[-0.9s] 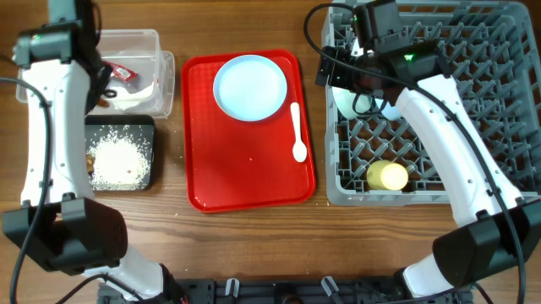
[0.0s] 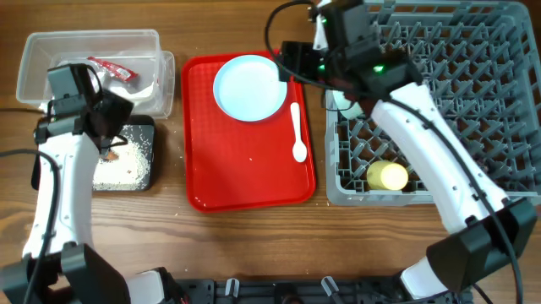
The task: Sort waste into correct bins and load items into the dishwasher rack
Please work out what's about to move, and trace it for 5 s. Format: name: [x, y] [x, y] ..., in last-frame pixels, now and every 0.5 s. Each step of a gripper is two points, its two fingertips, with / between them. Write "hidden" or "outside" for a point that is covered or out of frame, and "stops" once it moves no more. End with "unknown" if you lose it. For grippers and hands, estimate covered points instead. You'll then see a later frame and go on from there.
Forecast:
light blue plate: [249, 88] [249, 88] [258, 78] [306, 28] [357, 50] [409, 73] [451, 90] stops
robot's left gripper: [106, 137]/[123, 107] [149, 124]/[182, 99] stops
robot's right gripper: [279, 58]/[318, 60] [270, 95]/[289, 101] [276, 105]/[276, 106] [356, 32]/[356, 32] [514, 39]/[514, 39] [501, 43]/[501, 43] [439, 58]/[476, 44] [276, 78]/[305, 78] [279, 134]/[299, 137] [292, 130]/[300, 131] [288, 132]/[295, 133]

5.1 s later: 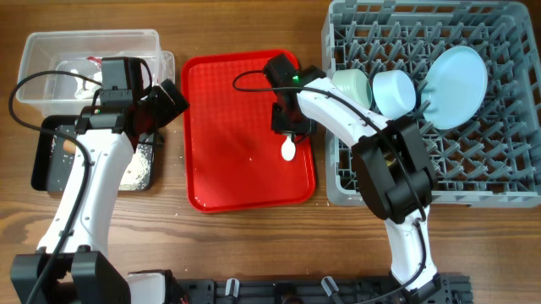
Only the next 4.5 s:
white plastic spoon: [290, 133] [286, 116] [381, 123] [406, 129] [407, 133] stops
robot's left gripper: [149, 124]/[182, 99] [149, 124]/[182, 99] [149, 124]/[182, 98] [149, 124]/[182, 99] [149, 124]/[182, 99] [149, 124]/[182, 99] [149, 124]/[182, 99] [149, 124]/[182, 99] [147, 162]/[183, 148] [144, 162]/[185, 160]
robot's right gripper: [290, 131]/[292, 131] [284, 119]/[287, 119] [408, 106]/[411, 108] [390, 123]/[397, 157] [377, 106]/[423, 121] [398, 115]/[448, 122] [390, 152]/[433, 154] stops

